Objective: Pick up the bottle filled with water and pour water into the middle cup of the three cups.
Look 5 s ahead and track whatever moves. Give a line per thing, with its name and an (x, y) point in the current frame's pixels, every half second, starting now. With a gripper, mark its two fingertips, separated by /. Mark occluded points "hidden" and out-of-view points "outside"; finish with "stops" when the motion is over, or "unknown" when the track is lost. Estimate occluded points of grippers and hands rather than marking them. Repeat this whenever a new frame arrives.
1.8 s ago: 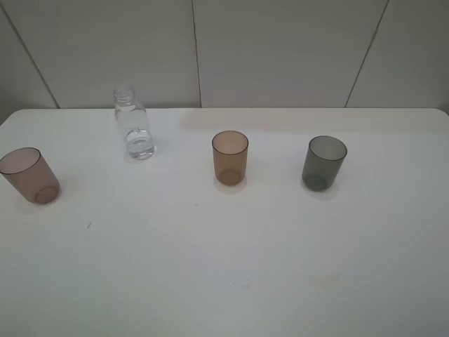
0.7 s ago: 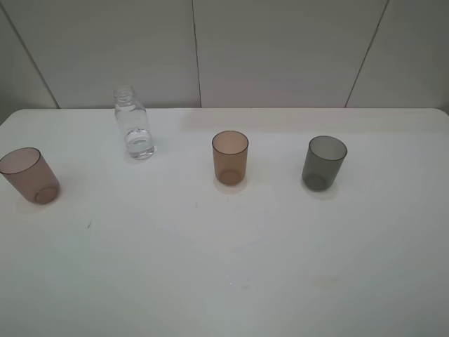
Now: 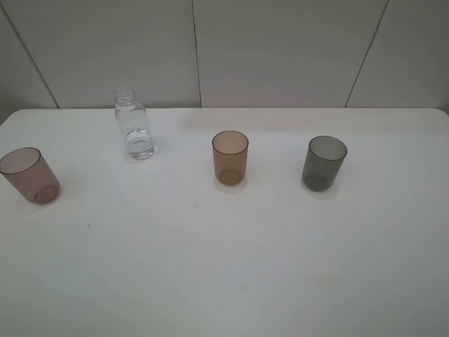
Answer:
black robot gripper: outside (0, 145)/(22, 151) (34, 147)/(71, 156) (54, 151)/(104, 159) (69, 154)/(123, 157) (83, 145)/(135, 148) (96, 136)/(147, 137) (105, 132)/(154, 132) (109, 130)/(157, 131) (113, 128)/(160, 128) (121, 125)/(156, 125)

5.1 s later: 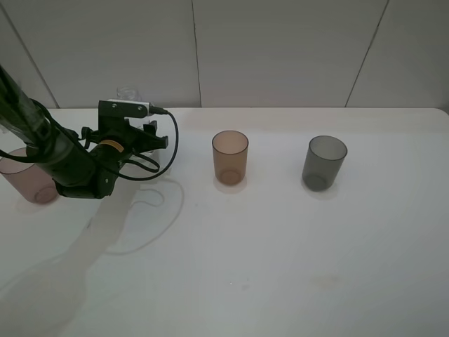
clear plastic bottle: (138, 124) (140, 124) (149, 106) (166, 105) (162, 126) (161, 102) (171, 113) (174, 120) (176, 119) stops
black robot gripper: (123, 125)/(155, 125) (126, 124)/(157, 125) (138, 105)/(167, 113) (159, 100)/(181, 125) (156, 117)/(170, 145) (159, 92)/(170, 123) (173, 98)/(174, 132) (179, 105)/(176, 139) (182, 105)/(178, 138) stops

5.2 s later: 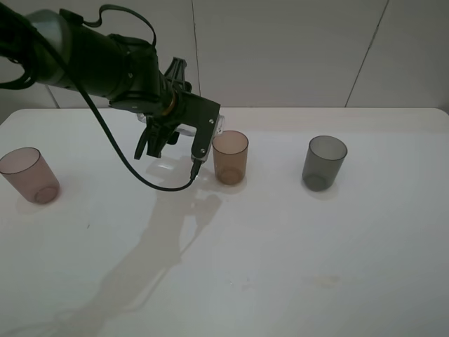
clear plastic bottle: (178, 117) (181, 115) (183, 113) (184, 110) (184, 108) (184, 107) (185, 105) (188, 96) (190, 90) (191, 87) (194, 86)
black robot gripper: (186, 103)/(176, 136) (190, 101)/(179, 135) (192, 99)/(180, 133) (194, 97)/(180, 130) (195, 95)/(180, 128) (196, 94)/(180, 126) (197, 92)/(179, 124) (201, 84)/(182, 116) (203, 78)/(182, 110) (205, 76)/(181, 107) (209, 75)/(183, 105)

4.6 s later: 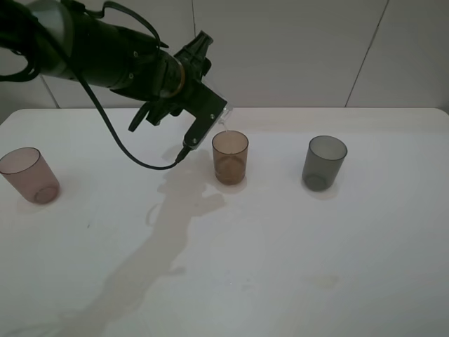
clear plastic bottle: (191, 86) (195, 86) (200, 84) (203, 85) (202, 86) (184, 84) (159, 85) (142, 92) (144, 110) (151, 127) (151, 135)
black robot gripper: (206, 75)/(181, 107) (210, 75)/(184, 105) (215, 74)/(187, 102) (218, 75)/(188, 102) (217, 76)/(190, 105) (186, 75)/(191, 103) (149, 81)/(180, 98) (127, 91)/(163, 97) (130, 109)/(161, 116) (138, 126)/(169, 135) (135, 126)/(173, 138)

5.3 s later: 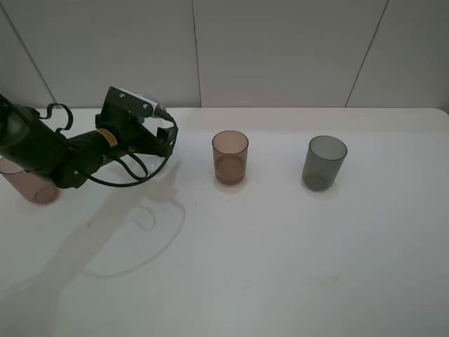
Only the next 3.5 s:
black robot gripper: (128, 119)/(175, 132) (112, 60)/(165, 74) (58, 25)/(113, 34) outside outside outside outside outside

